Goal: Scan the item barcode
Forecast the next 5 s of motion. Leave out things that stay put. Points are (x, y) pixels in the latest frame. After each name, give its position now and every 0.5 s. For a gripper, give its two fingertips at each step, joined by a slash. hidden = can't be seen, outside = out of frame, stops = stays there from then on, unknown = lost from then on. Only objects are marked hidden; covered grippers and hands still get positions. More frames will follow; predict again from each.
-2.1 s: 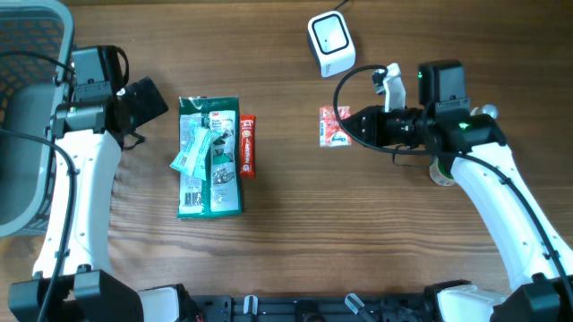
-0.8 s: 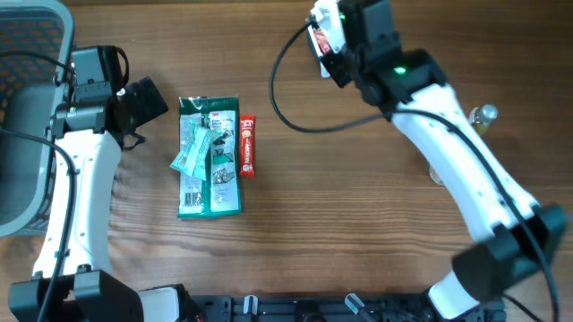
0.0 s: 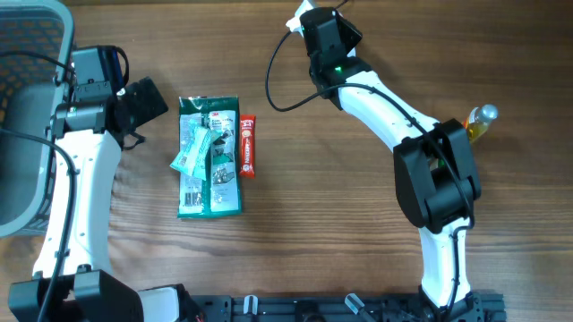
small red tissue pack: hidden (384, 84) (391, 109) (400, 137) stops
robot's right gripper: (340, 26)/(340, 25) (363, 32)/(364, 31) (399, 122)/(400, 122) (378, 128)/(422, 120) (319, 116)/(357, 110) (259, 137)/(292, 127) (237, 154)/(272, 139) (242, 150)/(259, 145) (236, 147)/(244, 146) (257, 155)/(257, 155) (260, 143)/(260, 143)

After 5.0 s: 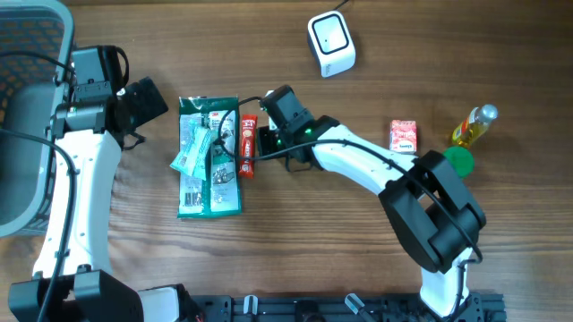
red coffee stick sachet: (247, 146) (247, 146) (247, 146) (247, 146) (247, 146) (247, 146) (247, 146) (247, 146) (247, 146) (256, 146) (271, 147)
robot's right gripper: (261, 143)/(262, 143) (249, 151)/(249, 151) (246, 153)/(246, 153) (245, 151)/(246, 151) (249, 152)/(250, 152) (258, 153)/(258, 153) (253, 145)/(254, 145) (238, 153)/(238, 153) (244, 155)/(244, 155) (270, 155)/(270, 155) (276, 132)/(276, 132)

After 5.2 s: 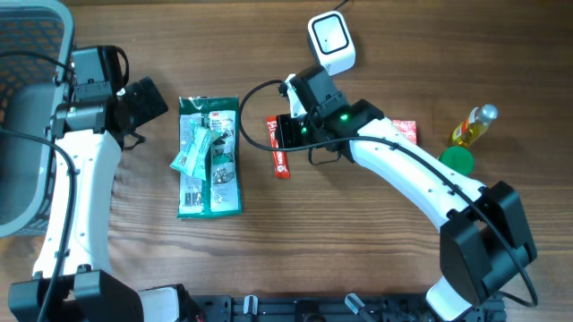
robot's right gripper: (277, 135)/(277, 135) (277, 135)/(277, 135) (266, 147)/(267, 147) (261, 144)/(271, 141) (269, 152)/(279, 149) (276, 160)/(286, 158) (280, 163)/(291, 160) (276, 164)/(288, 160) (272, 161)/(286, 156) stops

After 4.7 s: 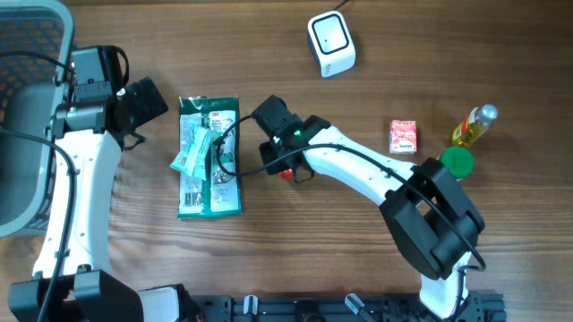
red coffee stick sachet: (281, 148) (282, 148) (284, 148) (268, 146) (231, 144) (201, 159) (199, 176) (195, 181) stops
robot's right gripper: (270, 160)/(285, 154) (274, 161)/(287, 157) (281, 164)/(292, 161) (282, 158)/(283, 158) (236, 169)/(237, 168) (209, 179)/(211, 178) (210, 185)/(221, 176) (210, 188)/(229, 173) (221, 163)/(244, 147) (217, 190)/(228, 180) (217, 193)/(226, 184)

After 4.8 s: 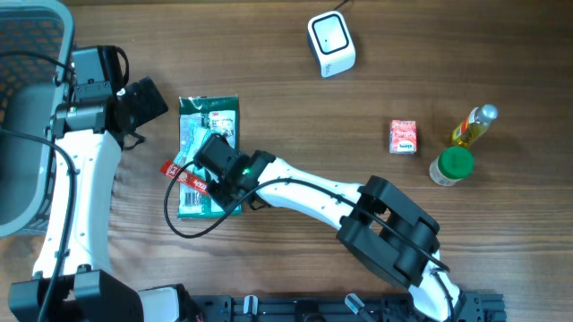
red coffee stick sachet: (193, 181) (193, 181) (195, 181) (196, 182) (213, 162) (236, 132) (260, 109) (269, 103) (275, 99) (292, 78) (313, 48)
robot's right gripper: (218, 193)/(227, 184) (211, 194)/(219, 186) (214, 199)/(220, 190) (214, 200)/(220, 190) (229, 164)/(230, 163) (261, 143)/(261, 143) (284, 127)/(284, 127) (286, 123)/(286, 124) (284, 117)/(284, 118) (290, 135)/(290, 135) (320, 91)/(321, 91)

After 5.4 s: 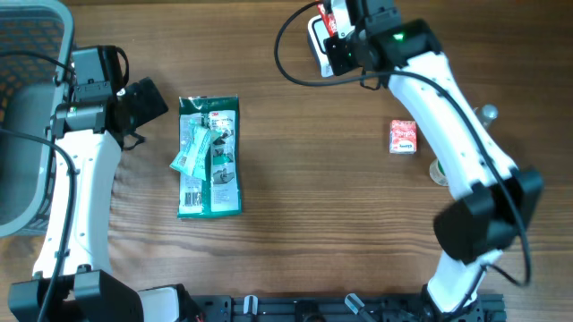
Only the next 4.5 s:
red coffee stick sachet: (329, 23) (340, 33) (334, 36) (339, 47) (377, 119) (381, 156) (380, 160) stops
robot's right gripper: (341, 47)/(341, 47) (347, 58)/(348, 57) (340, 62)/(341, 62) (343, 71)/(343, 71) (382, 129)/(382, 129) (378, 153)/(390, 153) (371, 153)/(374, 153) (366, 160)/(370, 160) (264, 146)/(280, 144) (209, 139)/(237, 133)

